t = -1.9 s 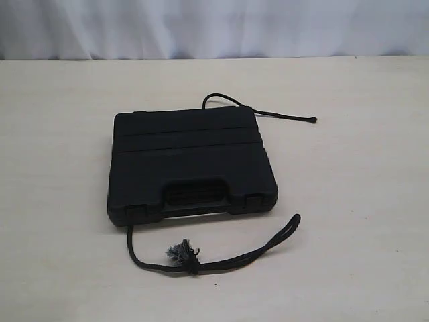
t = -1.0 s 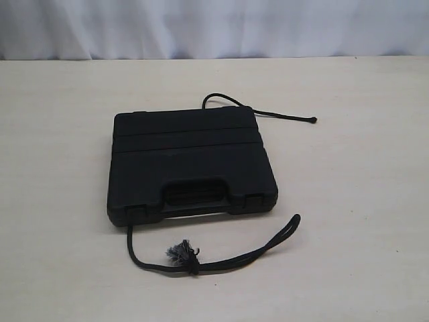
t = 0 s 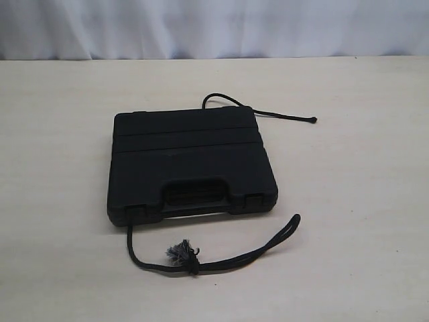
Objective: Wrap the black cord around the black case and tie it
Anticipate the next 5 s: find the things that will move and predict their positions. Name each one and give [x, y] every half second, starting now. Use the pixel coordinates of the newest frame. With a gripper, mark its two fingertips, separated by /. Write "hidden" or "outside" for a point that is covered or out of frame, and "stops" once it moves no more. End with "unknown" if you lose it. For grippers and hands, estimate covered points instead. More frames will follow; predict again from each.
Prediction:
black plastic case: [192, 163] [192, 163] [192, 163] [192, 163] [192, 163] [190, 162] [177, 157] [176, 153] [182, 150] [191, 142] [191, 134]
black cord: [208, 204] [208, 204] [208, 204] [208, 204] [208, 204] [208, 204] [210, 204] [212, 204] [214, 203] stops
robot's left gripper: outside [128, 91]/[128, 91] [194, 182]/[190, 213] [201, 219]/[196, 250] [196, 194]/[199, 222] [198, 207]/[199, 217] [175, 193]/[172, 205] [156, 180]/[150, 192] [160, 174]/[154, 187] [174, 154]/[169, 168] [172, 140]/[168, 155]
robot's right gripper: outside outside outside outside outside outside outside outside outside [358, 40]/[380, 15] [283, 162]/[299, 95]

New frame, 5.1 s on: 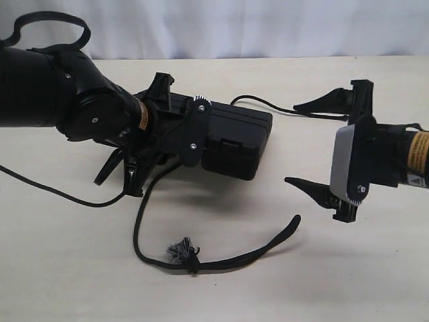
robot's left gripper: [175, 139]/[170, 154] [183, 132]/[179, 147] [184, 131]/[180, 147] [184, 131]/[181, 147] [189, 120]/[185, 146] [141, 117]/[140, 153] [194, 249]/[180, 282] [195, 251]/[185, 283] [199, 260]/[196, 272] [200, 249]/[195, 283] [196, 258]/[194, 286]
robot's right gripper: [285, 174]/[294, 108] [271, 174]/[280, 116] [253, 161]/[270, 107] [242, 160]/[258, 108] [242, 154]/[255, 116] stops

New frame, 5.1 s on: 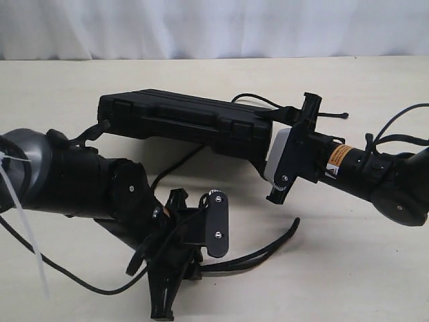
black plastic case: [190, 125] [196, 111] [207, 94] [213, 88] [214, 87] [214, 87] [215, 86] [214, 87] [214, 87] [220, 82] [220, 82]
black cord: [219, 201] [212, 174] [208, 143] [212, 130] [213, 132] [217, 135] [219, 130] [219, 129] [219, 133] [220, 128] [220, 128]
robot's left gripper: [199, 261]/[198, 281] [195, 247]/[197, 254] [146, 181]/[150, 186] [161, 144]/[162, 147] [167, 171]/[169, 173] [181, 182]/[182, 185] [183, 162]/[184, 165] [183, 155]/[184, 158] [188, 160]/[189, 162] [186, 135]/[187, 138] [188, 151]/[189, 154]
robot's right gripper: [242, 151]/[256, 113] [241, 144]/[260, 109] [251, 125]/[277, 97] [252, 123]/[279, 95] [252, 123]/[279, 95] [252, 123]/[279, 95] [252, 123]/[279, 95] [251, 117]/[279, 91] [250, 123]/[276, 95] [255, 117]/[283, 92] [255, 117]/[282, 92]

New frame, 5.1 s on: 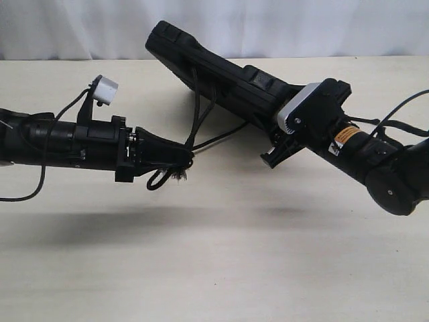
black plastic case: [221, 82] [218, 85] [220, 83] [221, 82] [221, 82] [219, 85] [216, 91] [217, 95] stops
black cord: [220, 127] [221, 121] [219, 124] [220, 122] [226, 114] [230, 109] stops
robot's left gripper: [188, 154]/[189, 157] [190, 135]/[192, 137] [185, 147]/[187, 148] [189, 144]/[192, 145] [209, 121]/[213, 121] [210, 109]/[213, 110] [212, 111]/[215, 112] [213, 109]/[216, 110] [213, 109]/[216, 110] stops
robot's right gripper: [255, 117]/[282, 92] [252, 120]/[279, 93] [255, 118]/[282, 92] [255, 118]/[282, 92] [255, 118]/[282, 93] [255, 120]/[282, 94] [258, 152]/[285, 113] [272, 145]/[309, 112] [249, 143]/[288, 103] [250, 78]/[299, 47] [216, 57]/[255, 43]

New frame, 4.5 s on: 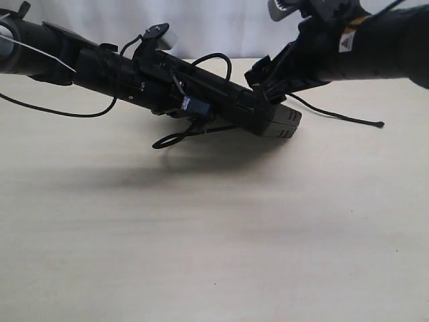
black plastic case: [218, 95] [218, 95] [218, 95] [219, 93] [214, 138] stops
black cord: [229, 109] [229, 110] [229, 110] [231, 107] [241, 93] [240, 91] [241, 89] [245, 90] [249, 91] [251, 96] [251, 102]
robot's left gripper: [214, 109]/[217, 110] [216, 111]/[219, 112] [216, 111]/[219, 112] [219, 111]/[222, 112] [176, 105]/[183, 106] [231, 108]/[244, 123] [229, 86]/[246, 98] [223, 73]/[238, 90] [236, 88]/[250, 104] [251, 92]/[265, 108] [245, 99]/[249, 103]
robot's right gripper: [250, 78]/[299, 47] [216, 57]/[255, 43] [215, 81]/[238, 72] [222, 65]/[224, 64] [242, 26]/[245, 25] [243, 22]/[246, 22] [246, 23]/[249, 23] [278, 23]/[281, 24] [278, 24]/[281, 24] [278, 26]/[281, 26] [279, 60]/[282, 60]

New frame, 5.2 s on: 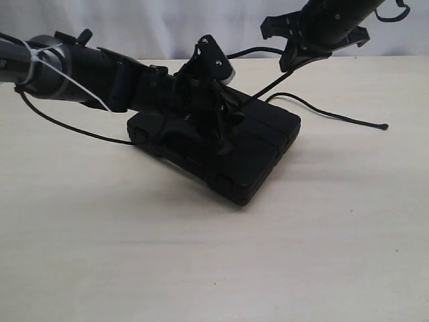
black cord: [251, 105] [250, 106] [250, 108] [250, 109] [250, 112] [246, 111] [235, 107] [229, 110] [232, 108] [232, 106] [229, 102]
robot's left gripper: [239, 110]/[243, 116] [228, 113]/[230, 119] [226, 120]/[228, 126] [226, 121]/[227, 128] [223, 126]/[224, 133] [224, 125]/[225, 132] [225, 127]/[226, 134] [206, 126]/[205, 132] [221, 114]/[217, 120] [223, 91]/[219, 97] [214, 80]/[211, 86]
robot's right gripper: [283, 65]/[286, 65] [288, 62]/[315, 60] [364, 47]/[392, 42] [345, 109]/[365, 101] [327, 120]/[338, 108] [332, 118]/[333, 117] [285, 82]/[286, 82] [271, 68]/[273, 69] [267, 63]/[269, 64] [258, 56]/[259, 57] [256, 61]/[257, 63]

